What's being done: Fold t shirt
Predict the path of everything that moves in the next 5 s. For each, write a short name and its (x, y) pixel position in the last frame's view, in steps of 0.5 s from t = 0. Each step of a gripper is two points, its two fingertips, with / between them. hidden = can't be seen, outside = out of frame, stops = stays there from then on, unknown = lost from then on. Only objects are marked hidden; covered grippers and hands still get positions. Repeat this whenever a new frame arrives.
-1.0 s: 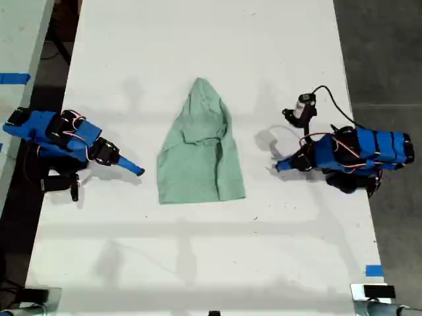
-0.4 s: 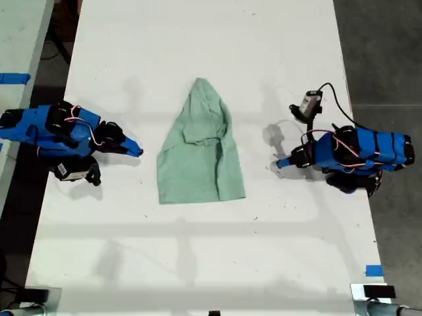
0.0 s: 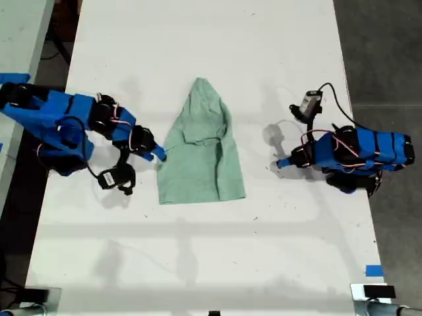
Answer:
light green t-shirt: (200, 150) (200, 150) (198, 151) (186, 154) (190, 155) (194, 155) stops
left gripper: (164, 159)/(151, 160) (173, 176)/(154, 176) (160, 179)/(157, 179) (149, 172)/(147, 172) (172, 175)/(169, 176) (196, 182)/(188, 183) (194, 167)/(171, 169) (170, 161)/(154, 165) (147, 158)/(141, 164) (148, 158)/(145, 162) (148, 158)/(146, 161)

